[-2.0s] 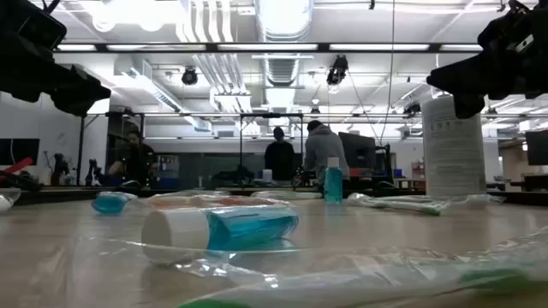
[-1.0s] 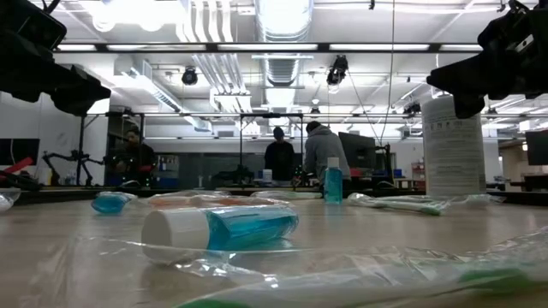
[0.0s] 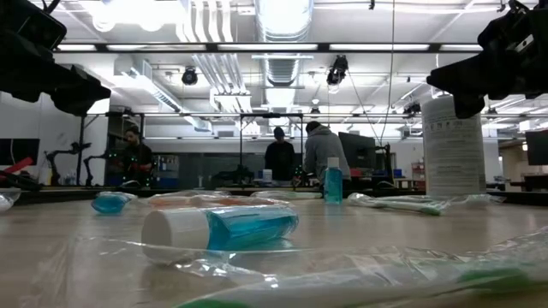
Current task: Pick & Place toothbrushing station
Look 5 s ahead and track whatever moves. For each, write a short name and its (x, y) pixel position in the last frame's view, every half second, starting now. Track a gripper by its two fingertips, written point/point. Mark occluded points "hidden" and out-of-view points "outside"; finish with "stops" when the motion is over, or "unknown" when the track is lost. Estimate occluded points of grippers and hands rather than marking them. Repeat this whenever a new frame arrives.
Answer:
robot's left gripper: (106, 106)/(79, 96) (106, 106)/(79, 96) (106, 106)/(79, 96) (106, 106)/(79, 96) (105, 107)/(82, 88) (109, 99)/(86, 82) (107, 96)/(90, 72) (106, 72)/(87, 49) (107, 67)/(94, 45) (134, 32)/(136, 9) (105, 17)/outside

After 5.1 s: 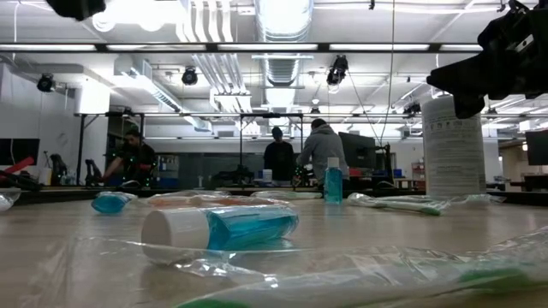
clear plastic organizer: hidden hidden hidden hidden hidden hidden hidden hidden hidden (71, 96) (118, 141)
robot's left gripper: (79, 19)/outside outside outside outside outside outside outside outside outside (93, 85)/(89, 84) (150, 124)/(148, 123)

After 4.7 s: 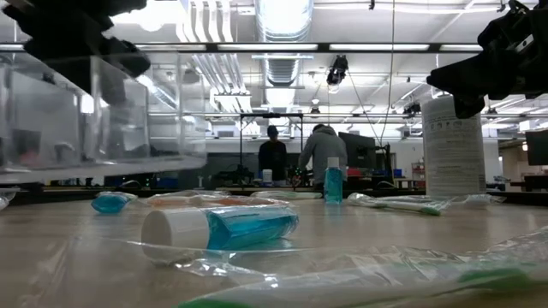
clear plastic organizer: (94, 115) (134, 158) (140, 169) (139, 172) stops
robot's left gripper: (120, 104)/(117, 103) (163, 133)/(161, 132) (169, 142)/(167, 141) (170, 139)/(168, 138) (167, 140)/(162, 137) (150, 92)/(143, 87) (107, 83)/(114, 74) (111, 101)/(137, 89) (111, 133)/(142, 128) (109, 180)/(140, 173) (111, 198)/(141, 188)

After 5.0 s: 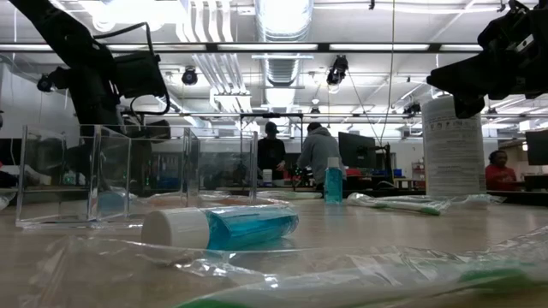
small blue mouthwash bottle: (111, 203) (111, 203) (111, 203) (134, 196) (146, 191) (128, 196) (110, 201) (105, 202) (108, 202) (110, 203) (136, 202)
robot's left gripper: (111, 198)/(141, 188) (114, 198)/(135, 191) (117, 199)/(131, 194) (139, 185)/(151, 180) (151, 170)/(161, 166) (127, 185)/(138, 181) (114, 194)/(126, 190) (115, 194)/(127, 190) (105, 200)/(128, 193) (106, 207)/(127, 201) (117, 203)/(130, 198)

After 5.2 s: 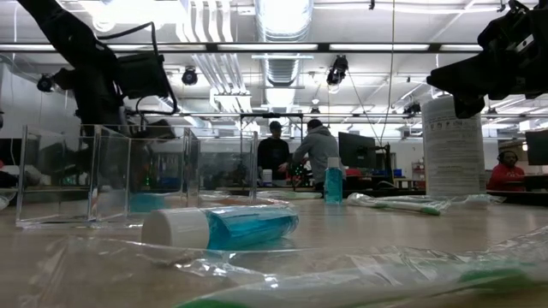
small blue mouthwash bottle: (150, 202) (219, 200) (219, 200) (219, 200) (219, 200) (219, 200) (219, 200) (217, 200) (213, 200) (205, 201) (200, 200)
robot's left gripper: (124, 199)/(136, 195) (146, 184)/(151, 183) (195, 159)/(205, 149) (223, 143)/(214, 137) (244, 166)/(234, 163) (242, 175)/(232, 175) (242, 193)/(232, 195) (238, 200)/(231, 201) (234, 202)/(227, 203) (227, 205)/(218, 206) (223, 198)/(211, 200)

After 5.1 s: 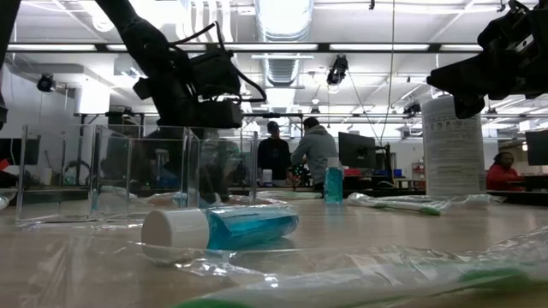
small blue mouthwash bottle: (199, 200) (194, 200) (189, 200) (184, 200) (181, 200) (189, 171) (204, 123) (205, 65) (183, 52) (177, 65) (177, 74)
robot's left gripper: (223, 196)/(211, 198) (216, 198)/(203, 201) (213, 201)/(200, 204) (211, 201)/(201, 204) (211, 201)/(203, 203) (219, 190)/(212, 192) (234, 121)/(230, 119) (233, 36)/(230, 28) (202, 21)/(197, 9) (206, 32)/(199, 18) (206, 59)/(198, 44)

